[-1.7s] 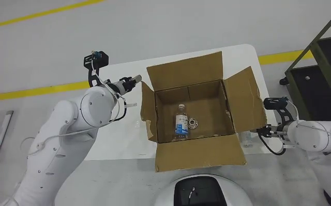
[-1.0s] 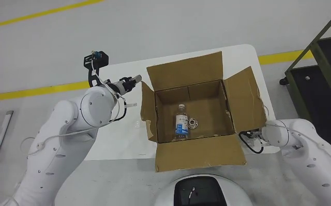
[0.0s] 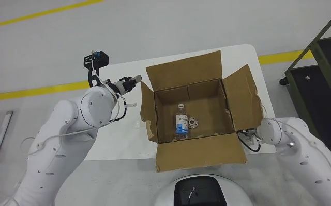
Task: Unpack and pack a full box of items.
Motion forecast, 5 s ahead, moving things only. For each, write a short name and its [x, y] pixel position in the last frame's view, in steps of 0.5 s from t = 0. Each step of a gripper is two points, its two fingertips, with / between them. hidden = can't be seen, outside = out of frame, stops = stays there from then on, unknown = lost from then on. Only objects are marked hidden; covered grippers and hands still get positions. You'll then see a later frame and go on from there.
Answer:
white spray bottle: [245, 132] [240, 119] [236, 107] [232, 94] [223, 101] [214, 108] [208, 114] [205, 115] [200, 115] stops
robot's right gripper: [241, 131]/[249, 130] [273, 106]/[280, 110] [292, 74]/[289, 79] [225, 92]/[227, 95] [207, 102]/[213, 102] [206, 107]/[212, 106] [204, 116]/[211, 113] [195, 113]/[220, 106] [236, 64]/[246, 73] [281, 81]/[281, 81] [273, 85]/[273, 85]

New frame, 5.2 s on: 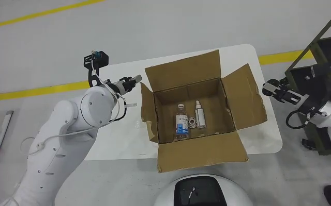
brown cardboard box: [198, 111] [194, 111] [192, 112] [192, 112] [192, 112] [193, 112] [193, 112] [193, 112] [195, 120] [193, 126] [190, 129]
robot's left gripper: [110, 87]/[142, 77] [110, 87]/[142, 77] [110, 87]/[142, 77] [106, 81]/[134, 78] [129, 108]/[129, 108] [153, 116]/[153, 116] [174, 113]/[174, 113] [177, 113]/[177, 113] [173, 111]/[175, 113] [145, 99]/[169, 123] [135, 95]/[164, 117]
robot's right gripper: [263, 85]/[263, 85] [232, 98]/[232, 98] [215, 110]/[215, 110] [234, 82]/[234, 82] [253, 68]/[254, 68] [251, 66]/[251, 66] [234, 57]/[235, 58] [218, 55]/[218, 56] [216, 62]/[216, 62] [210, 77]/[210, 77] [210, 87]/[210, 87]

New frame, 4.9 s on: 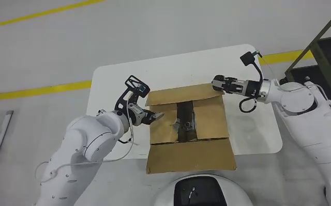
brown cardboard box: [190, 129] [190, 128] [190, 128] [190, 128] [190, 128] [190, 126] [189, 115] stops
robot's left gripper: [136, 95]/[165, 116] [134, 95]/[163, 116] [135, 94]/[162, 123] [117, 127]/[142, 155] [121, 149]/[143, 177] [132, 142]/[154, 172] [128, 118]/[154, 144] [128, 104]/[153, 125] [128, 106]/[152, 128] [120, 102]/[148, 122] [115, 99]/[144, 119]
robot's right gripper: [211, 83]/[211, 83] [208, 99]/[208, 99] [207, 99]/[207, 99] [206, 97]/[206, 97] [205, 98]/[205, 98] [204, 100]/[204, 100] [205, 93]/[205, 93] [214, 74]/[214, 74] [201, 94]/[201, 94] [200, 97]/[200, 96] [200, 99]/[200, 99]

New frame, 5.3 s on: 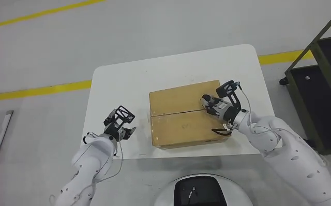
clear tape strip: [139, 124] hidden hidden [143, 120] [143, 117] [146, 113] [153, 109] [158, 111] [152, 113] [149, 114] [148, 114]
robot's left gripper: [111, 110]/[136, 129] [126, 114]/[149, 133] [131, 111]/[156, 127] [143, 113]/[147, 116] [138, 110]/[147, 115] [128, 100]/[153, 116] [133, 92]/[162, 111] [144, 87]/[173, 110] [115, 98]/[144, 118] [120, 113]/[148, 128] [123, 111]/[148, 121]

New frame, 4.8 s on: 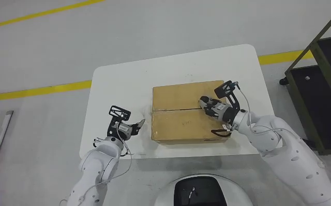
clear tape strip: [148, 114] [148, 114] [148, 114] [148, 114] [148, 114] [147, 113] [148, 111] [149, 109] [151, 104] [159, 98] [170, 98]
robot's left gripper: [119, 111]/[146, 122] [122, 111]/[150, 123] [123, 111]/[147, 122] [126, 112]/[150, 124] [131, 110]/[154, 120] [137, 109]/[152, 115] [135, 105]/[148, 109] [122, 103]/[152, 111] [122, 91]/[154, 99] [136, 76]/[169, 89] [161, 69]/[194, 90]
robot's right gripper: [198, 101]/[199, 101] [199, 101]/[199, 101] [200, 100]/[200, 100] [201, 100]/[201, 100] [201, 100]/[201, 100] [201, 101]/[201, 101] [200, 101]/[200, 101] [201, 100]/[202, 100] [201, 101]/[201, 101] [205, 96]/[205, 96] [234, 80]/[234, 80]

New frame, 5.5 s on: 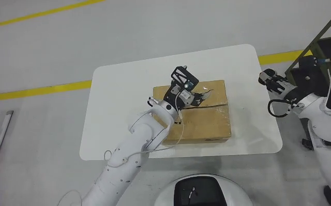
clear tape strip: [181, 98] [180, 99] [179, 99] [179, 99] [179, 100] [178, 102] [178, 101] [176, 102] [173, 104] [171, 101] [174, 97]
robot's left gripper: [183, 67]/[214, 93] [145, 68]/[179, 89] [108, 88]/[143, 102] stops
robot's right gripper: [259, 73]/[261, 74] [245, 76]/[251, 78] [224, 75]/[229, 82] [215, 78]/[225, 84] [204, 87]/[212, 88] [197, 92]/[206, 91] [200, 87]/[210, 85] [193, 95]/[202, 91] [195, 96]/[195, 96] [192, 89]/[192, 89] [196, 80]/[196, 80]

